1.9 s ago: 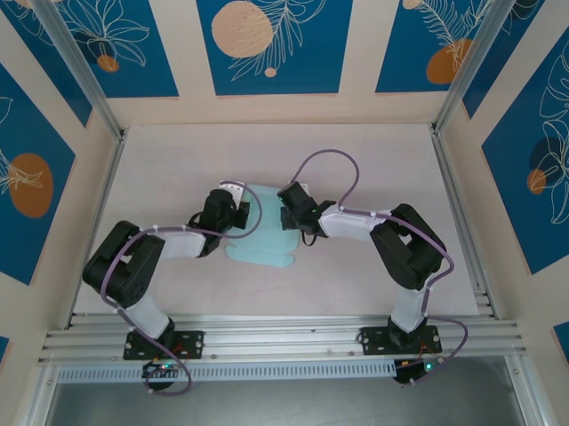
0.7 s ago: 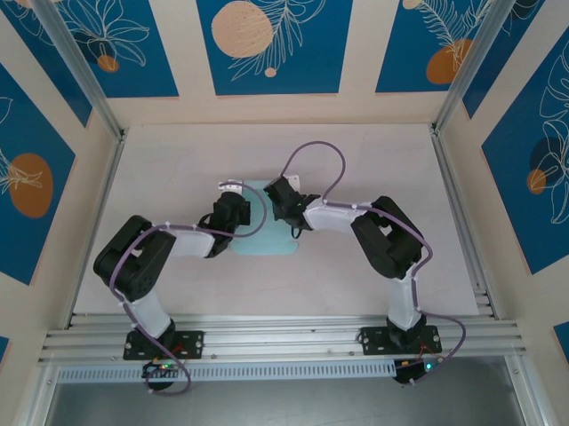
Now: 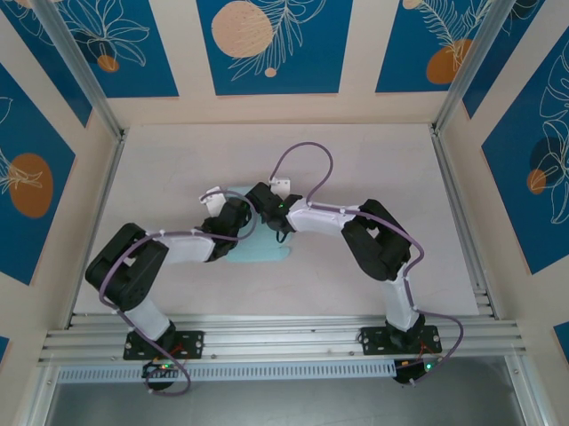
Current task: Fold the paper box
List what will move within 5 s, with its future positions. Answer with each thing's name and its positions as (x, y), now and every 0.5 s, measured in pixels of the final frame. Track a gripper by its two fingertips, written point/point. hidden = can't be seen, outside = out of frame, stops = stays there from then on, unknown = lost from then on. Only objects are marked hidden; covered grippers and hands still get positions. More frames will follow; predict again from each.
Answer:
light blue paper box: (256, 224) (259, 235) (258, 246) (262, 253) (267, 257) (270, 258) (275, 256) (277, 256) (277, 256) (273, 254) (268, 252)
robot's left gripper: (224, 208)/(224, 208) (207, 216)/(208, 215) (178, 210)/(190, 206) (198, 232)/(210, 229) (205, 244)/(216, 240) (214, 241)/(224, 239) (228, 238)/(240, 237) (234, 236)/(246, 235) (233, 237)/(244, 237) (233, 243)/(241, 244) (235, 243)/(247, 244)
robot's right gripper: (281, 207)/(282, 207) (288, 220)/(290, 220) (284, 225)/(286, 225) (288, 235)/(290, 235) (293, 239)/(295, 238) (294, 238)/(296, 238) (295, 239)/(296, 238) (298, 237)/(299, 237) (295, 236)/(297, 236) stops

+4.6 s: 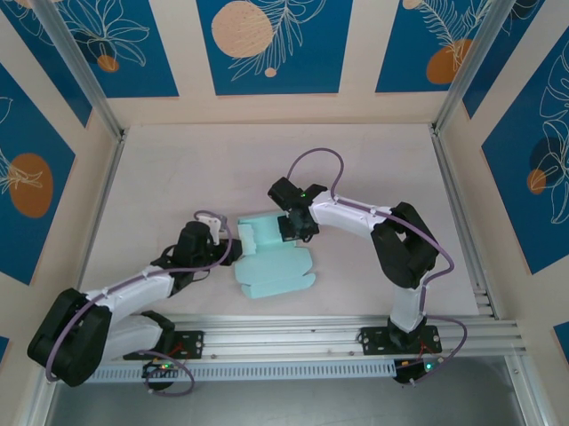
light blue paper box: (272, 254) (267, 252) (262, 250) (258, 248) (258, 244) (263, 241) (266, 240) (265, 240) (261, 230) (265, 217) (261, 223)
robot's left gripper: (233, 244)/(241, 245) (235, 241)/(246, 241) (237, 232)/(241, 233) (232, 229)/(233, 229) (233, 227)/(234, 227) (235, 227)/(236, 227) (230, 227)/(240, 226) (233, 229)/(238, 229) (233, 221)/(234, 221) (237, 210)/(238, 210) (228, 212)/(238, 214)
robot's right gripper: (293, 235)/(295, 234) (292, 235)/(294, 235) (288, 236)/(290, 235) (283, 234)/(285, 234) (282, 231)/(286, 230) (287, 223)/(289, 222) (288, 223)/(290, 223) (287, 224)/(289, 223) (284, 221)/(286, 220) (286, 212)/(288, 212) (284, 212)/(286, 212)

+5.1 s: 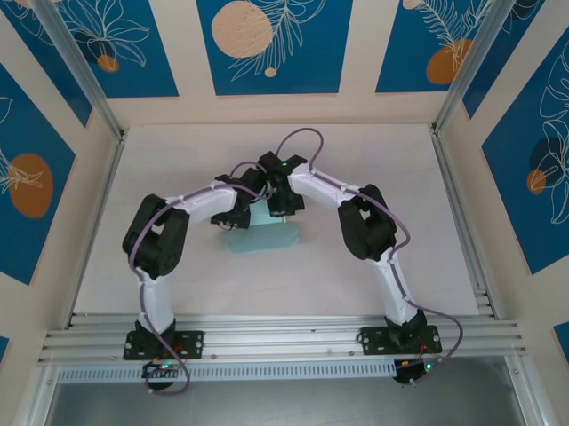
light blue paper box: (260, 225) (265, 241) (269, 252) (267, 243) (268, 243) (266, 242) (259, 240) (259, 240) (259, 240) (259, 240) (263, 233)
robot's left gripper: (220, 219)/(238, 222) (216, 208)/(244, 209) (213, 221)/(233, 220) (226, 228)/(242, 227) (220, 225)/(237, 223) (213, 226)/(231, 223) (208, 223)/(227, 220) (208, 226)/(225, 223) (203, 233)/(218, 230) (206, 236)/(218, 235) (208, 237)/(219, 235)
robot's right gripper: (282, 216)/(284, 215) (279, 232)/(281, 231) (288, 245)/(293, 242) (291, 238)/(293, 237) (292, 237)/(293, 236) (292, 236)/(293, 235) (274, 229)/(286, 216) (257, 210)/(272, 194) (306, 196)/(330, 188) (315, 255)/(324, 256) (287, 249)/(293, 250)

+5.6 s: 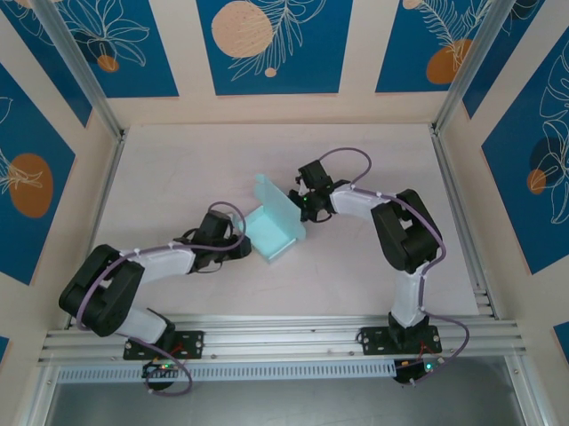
light blue paper box: (272, 221) (276, 218) (276, 218) (279, 219) (288, 221) (289, 222) (289, 222) (289, 222) (289, 222) (285, 220) (284, 214)
robot's left gripper: (239, 248)/(249, 246) (235, 247)/(249, 245) (228, 216)/(241, 215) (244, 221)/(256, 219) (259, 244)/(270, 242) (228, 209)/(246, 213) (233, 201)/(249, 210) (249, 200)/(261, 208) (256, 202)/(263, 208) (260, 207)/(260, 207) (259, 198)/(259, 198)
robot's right gripper: (282, 212)/(287, 214) (317, 204)/(324, 207) (332, 237)/(347, 243) (320, 244)/(338, 250) (317, 231)/(336, 236) (328, 217)/(349, 219) (323, 209)/(343, 207) (315, 204)/(333, 201) (312, 204)/(326, 201) (313, 203)/(319, 202) (310, 199)/(311, 199)

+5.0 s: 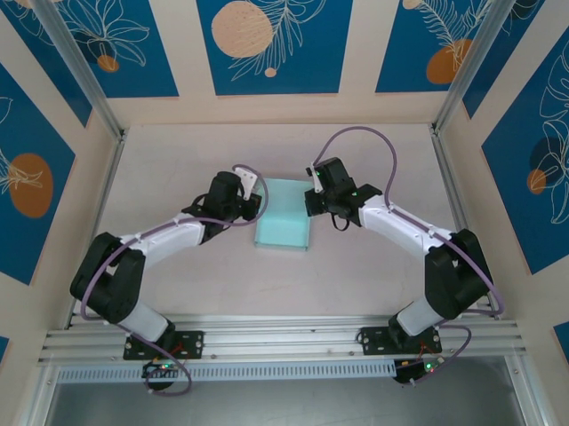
light blue paper box: (284, 214) (281, 203) (277, 200) (275, 200) (279, 195) (282, 191) (278, 199) (274, 206) (272, 209) (273, 206) (277, 204)
robot's left gripper: (259, 198)/(259, 198) (259, 184)/(259, 184) (256, 184)/(256, 184) (255, 189)/(255, 189) (261, 182)/(261, 182) (262, 179)/(262, 179) (262, 189)/(262, 189) (255, 212)/(272, 214) (236, 222)/(263, 225) (220, 190)/(250, 194) (262, 189)/(276, 192)
robot's right gripper: (310, 199)/(311, 198) (305, 179)/(306, 179) (302, 184)/(302, 183) (300, 189)/(301, 189) (303, 177)/(304, 177) (305, 177)/(305, 177) (305, 187)/(306, 187) (301, 197)/(302, 197) (298, 200)/(298, 200) (296, 207)/(298, 207) (295, 215)/(304, 214)

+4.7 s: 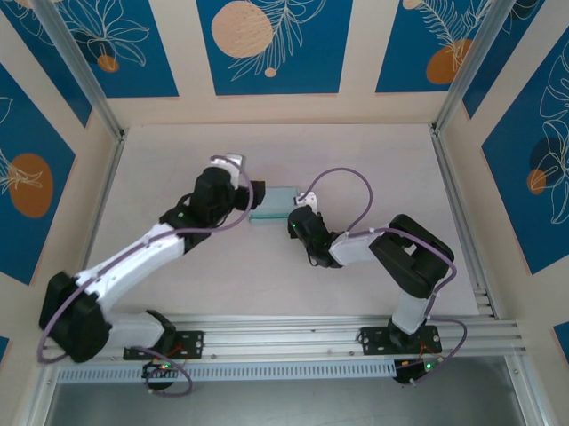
robot's left gripper: (234, 178)/(258, 182) (271, 187)/(281, 190) (271, 196)/(279, 198) (272, 197)/(280, 199) (273, 198)/(281, 199) (266, 196)/(277, 198) (242, 185)/(255, 186) (255, 190)/(265, 190) (254, 189)/(259, 188) stops
robot's right gripper: (297, 213)/(301, 212) (294, 218)/(306, 216) (290, 222)/(311, 216) (301, 199)/(320, 200) (305, 214)/(317, 217) (303, 211)/(313, 214) (303, 207)/(321, 212) (302, 201)/(319, 209) (298, 204)/(314, 214) (291, 197)/(305, 208) (290, 199)/(300, 207)

